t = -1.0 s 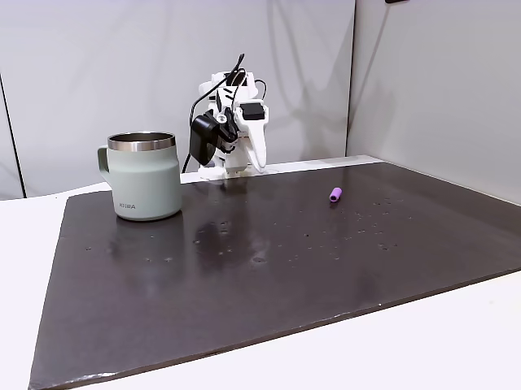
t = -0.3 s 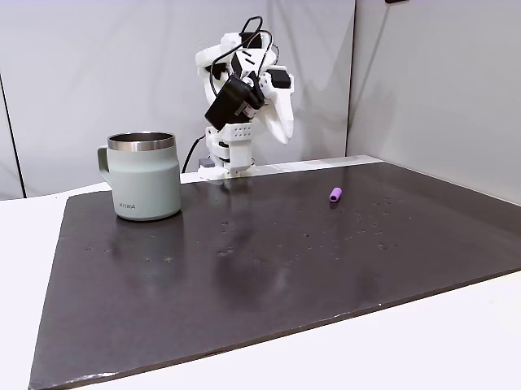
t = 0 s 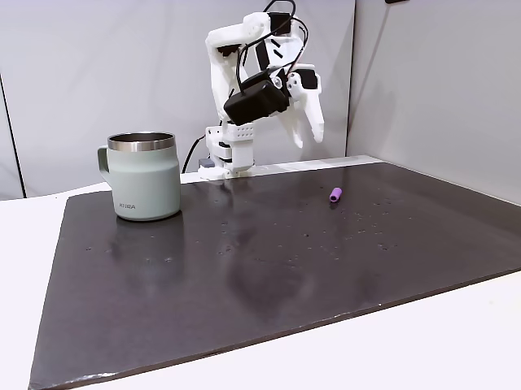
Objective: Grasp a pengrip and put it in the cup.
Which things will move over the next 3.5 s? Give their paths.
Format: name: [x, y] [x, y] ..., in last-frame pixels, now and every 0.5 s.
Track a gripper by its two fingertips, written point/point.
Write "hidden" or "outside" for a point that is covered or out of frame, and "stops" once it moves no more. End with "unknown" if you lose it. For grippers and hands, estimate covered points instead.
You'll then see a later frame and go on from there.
purple pen grip: [335, 194] [335, 194] [335, 194] [335, 194] [333, 194] [293, 174] [228, 142] [164, 110]
white robot gripper: [318, 141]/[300, 147] [347, 171]/[314, 167] [352, 194]/[319, 184] [346, 198]/[326, 191] [340, 199]/[327, 195] [297, 178]/[289, 175] [231, 145]/[227, 142] [165, 111]/[166, 108]

